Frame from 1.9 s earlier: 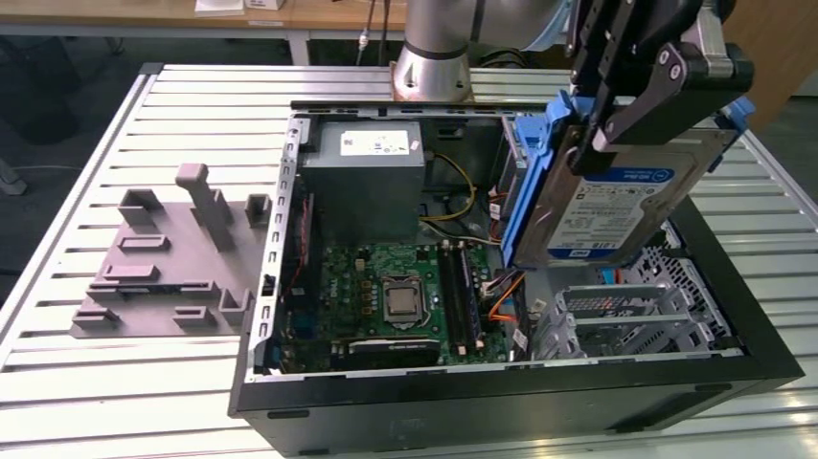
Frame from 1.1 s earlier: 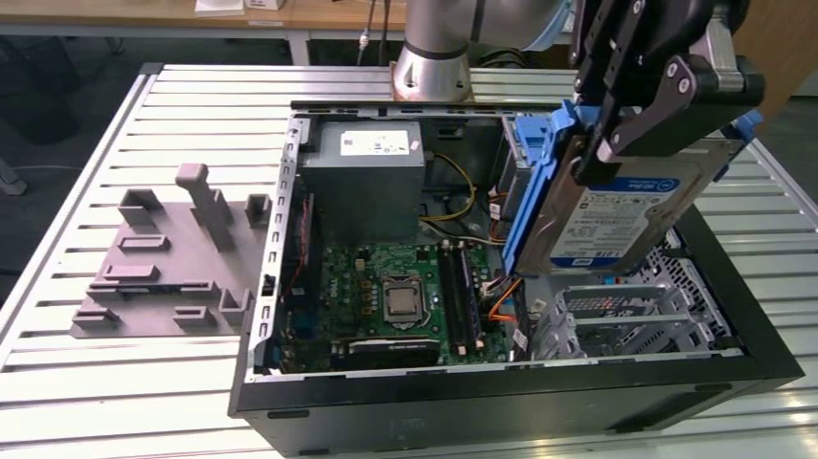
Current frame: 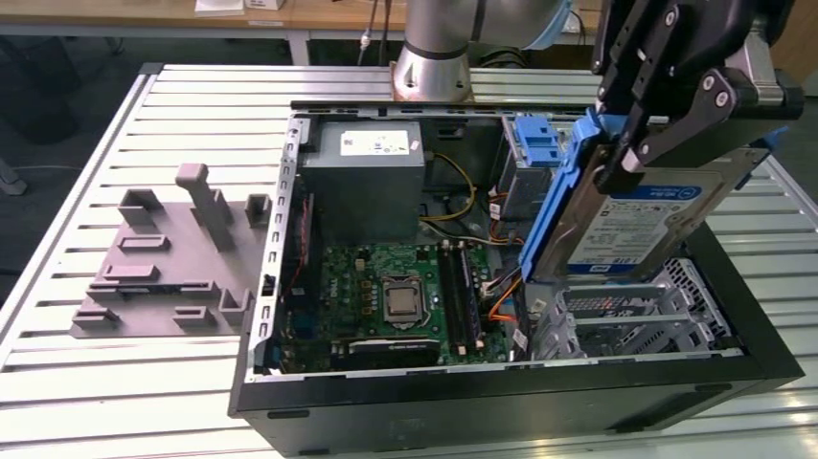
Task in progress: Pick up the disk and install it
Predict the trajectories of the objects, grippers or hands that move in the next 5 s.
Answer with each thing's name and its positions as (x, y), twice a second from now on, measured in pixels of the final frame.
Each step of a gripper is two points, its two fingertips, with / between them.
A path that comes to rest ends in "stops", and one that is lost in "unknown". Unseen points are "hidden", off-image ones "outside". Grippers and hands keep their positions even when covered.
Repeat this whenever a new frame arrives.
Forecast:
hard disk in blue caddy: (640, 200) (642, 204) (645, 208) (648, 213) (652, 218) (659, 221) (664, 226) (668, 229) (674, 231) (679, 232) (682, 233)
gripper: (599, 155)/(613, 184) (602, 160)/(616, 190) (606, 164)/(620, 194) (610, 169)/(624, 198) (614, 174)/(629, 203) (623, 176)/(638, 206) (627, 184)/(642, 214) (632, 186)/(647, 216) (640, 188)/(655, 218) (645, 189)/(661, 219) (646, 189)/(662, 219)

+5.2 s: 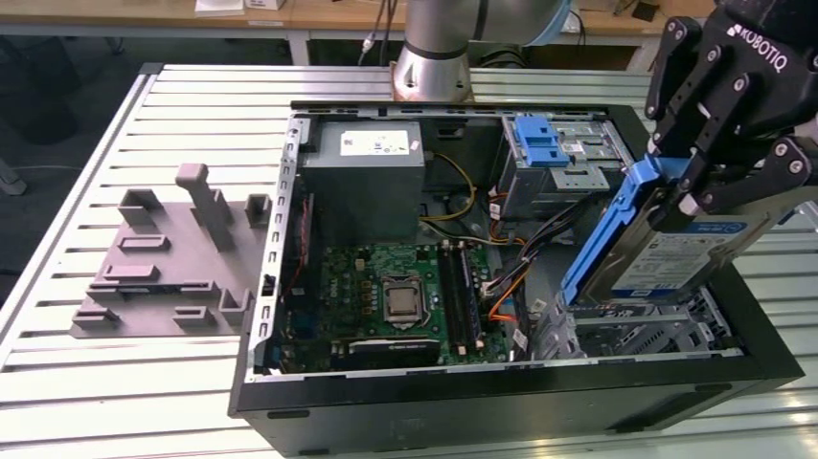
hard disk in blue caddy: (684, 233) (682, 236) (680, 239) (679, 242) (677, 245) (675, 247) (673, 250) (671, 252) (669, 254) stops
gripper: (649, 190)/(666, 220) (652, 194)/(669, 224) (652, 199)/(668, 229) (652, 202)/(668, 231) (650, 204)/(666, 233) (649, 206)/(665, 235) (647, 208)/(663, 238) (645, 211)/(660, 241) (642, 215)/(657, 245) (639, 220)/(654, 249) (639, 221)/(653, 250)

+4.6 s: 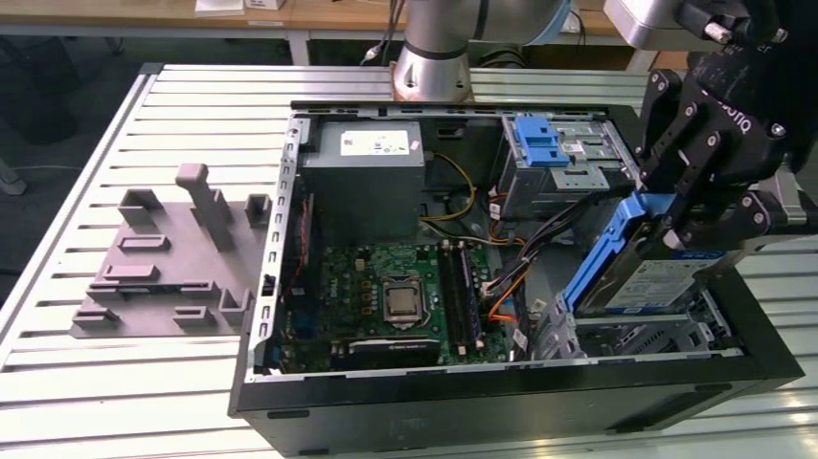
hard disk in blue caddy: (665, 259) (665, 259) (656, 269) (633, 296) (612, 319) stops
gripper: (639, 221)/(653, 250) (639, 221)/(653, 250) (638, 221)/(653, 250) (635, 219)/(654, 256) (632, 224)/(650, 260) (632, 233)/(644, 257) (636, 247)/(636, 248) (635, 248)/(636, 248) (635, 248)/(636, 249) (636, 248)/(636, 249) (642, 248)/(643, 248)

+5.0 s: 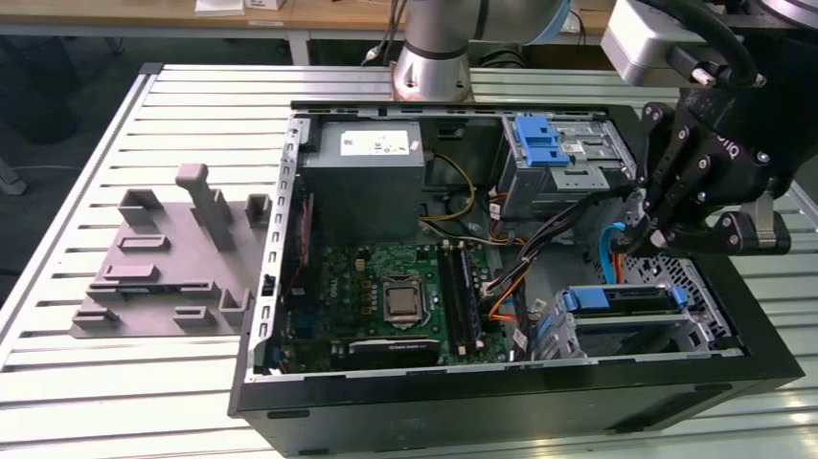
gripper: (642, 248)/(643, 248) (652, 247)/(653, 248) (662, 247)/(663, 248) (675, 247)/(676, 248) (686, 245)/(686, 246) stops

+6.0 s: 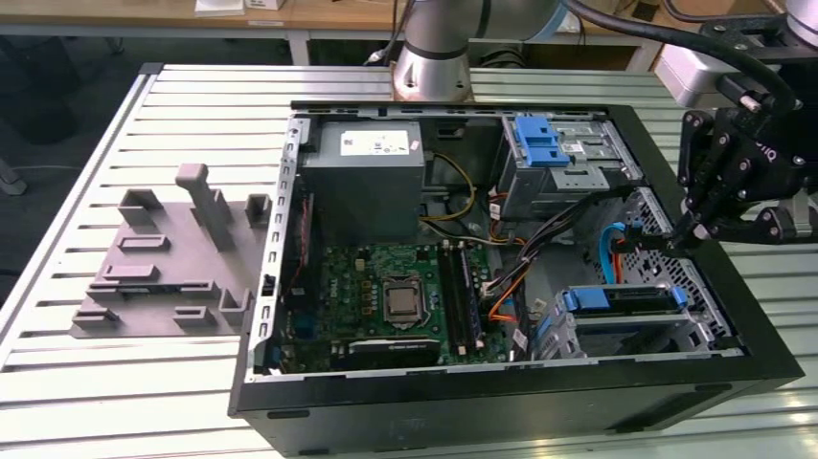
gripper: (685, 240)/(686, 241) (679, 237)/(680, 238) (675, 237)/(675, 237) (673, 237)/(673, 237) (672, 237)/(672, 237) (666, 234)/(669, 238) (658, 226)/(664, 236) (652, 224)/(659, 237) (651, 228)/(658, 241) (652, 233)/(659, 245) (651, 235)/(659, 248)

